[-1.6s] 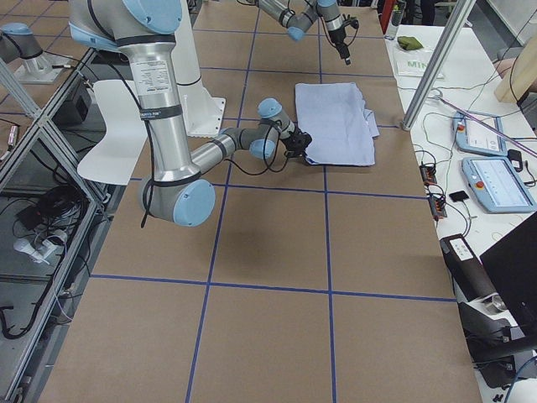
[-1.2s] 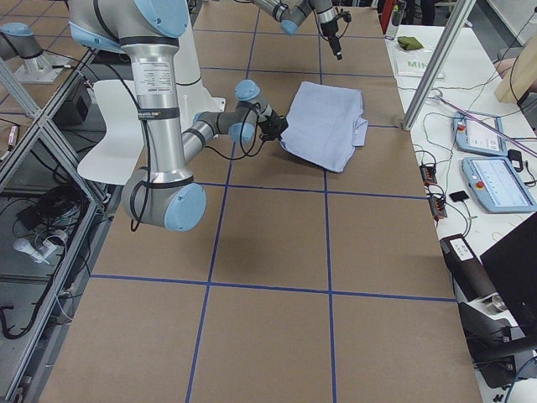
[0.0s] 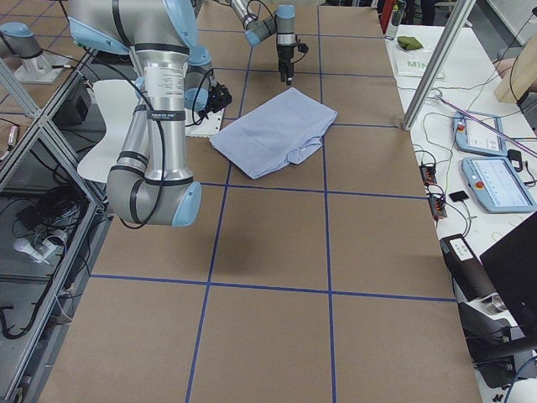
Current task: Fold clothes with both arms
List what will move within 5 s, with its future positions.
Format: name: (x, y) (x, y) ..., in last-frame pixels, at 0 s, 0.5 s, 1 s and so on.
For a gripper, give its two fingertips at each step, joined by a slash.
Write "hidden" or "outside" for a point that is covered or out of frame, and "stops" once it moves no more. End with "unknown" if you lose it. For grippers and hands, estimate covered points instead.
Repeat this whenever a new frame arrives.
robot's left gripper: (284, 83)/(289, 86) (284, 91)/(289, 95) (286, 94)/(288, 95) (287, 92)/(287, 92) (285, 91)/(288, 94) (284, 91)/(288, 95) (284, 92)/(288, 95) (286, 94)/(287, 95) (288, 92)/(288, 92) stops
robot's right gripper: (221, 110)/(207, 119) (260, 108)/(244, 121) (269, 111)/(253, 124) (272, 109)/(256, 122) stops

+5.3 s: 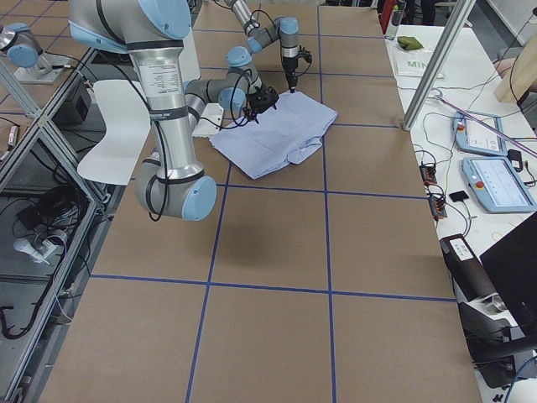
light blue shirt: (275, 132) (278, 130) (283, 128) (296, 122) (310, 116) stops
robot's left gripper: (290, 90)/(293, 94) (291, 92)/(292, 92) (310, 86)/(310, 86) (350, 87)/(350, 87) (355, 84)/(356, 86) (335, 69)/(339, 74) stops
robot's right gripper: (275, 110)/(259, 123) (275, 110)/(259, 123) (279, 111)/(262, 123) (279, 111)/(262, 123) (269, 114)/(252, 126) (257, 122)/(242, 133) (264, 124)/(249, 135) (266, 126)/(250, 135) (264, 125)/(249, 134) (262, 126)/(248, 135) (257, 132)/(254, 133)

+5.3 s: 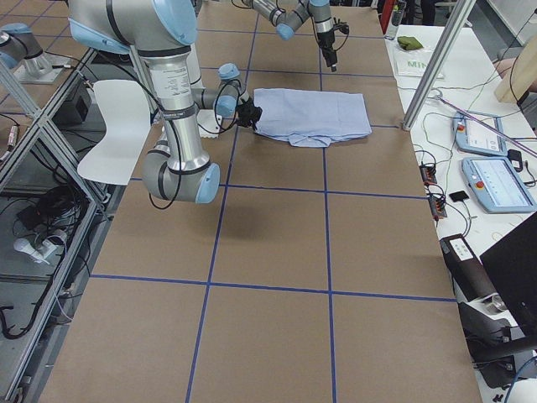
light blue shirt: (310, 116) (308, 117) (304, 118) (302, 118) (302, 118) (302, 119) (297, 120) (292, 121) (290, 122) (298, 122) (303, 121)
robot's left gripper: (329, 68)/(334, 73) (297, 74)/(302, 77) (266, 84)/(271, 87) (252, 90)/(258, 94) (249, 93)/(253, 97) (250, 94)/(250, 94) (237, 83)/(237, 83) (237, 74)/(237, 74) (267, 72)/(267, 72) (299, 76)/(299, 76) (322, 86)/(322, 86)
robot's right gripper: (256, 130)/(255, 130) (252, 127)/(252, 127) (246, 126)/(246, 126) (245, 126)/(245, 127) (245, 126)/(245, 126) (245, 126)/(244, 126) (225, 124)/(225, 124) (242, 113)/(241, 113) (284, 106)/(283, 106) (309, 112)/(308, 112) (326, 118)/(325, 119)

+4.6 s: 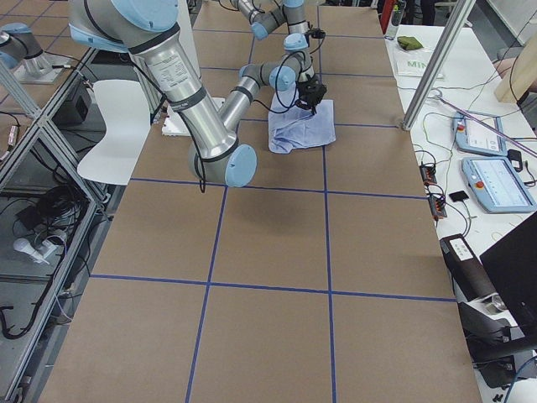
light blue shirt: (300, 123) (305, 121) (308, 120) stops
robot's left gripper: (306, 79)/(306, 79) (325, 88)/(325, 88) (336, 94)/(336, 94) (343, 85)/(348, 88) (339, 60)/(339, 66) (339, 27)/(334, 35) outside/(333, 4) outside outside stops
robot's right gripper: (314, 114)/(313, 114) (329, 121)/(328, 121) (337, 131)/(336, 131) (353, 128)/(342, 135) (356, 146)/(344, 161) (352, 185)/(349, 205) (329, 235)/(331, 262) (311, 244)/(312, 274) (310, 244)/(311, 274) (310, 248)/(311, 277) (311, 240)/(312, 270)

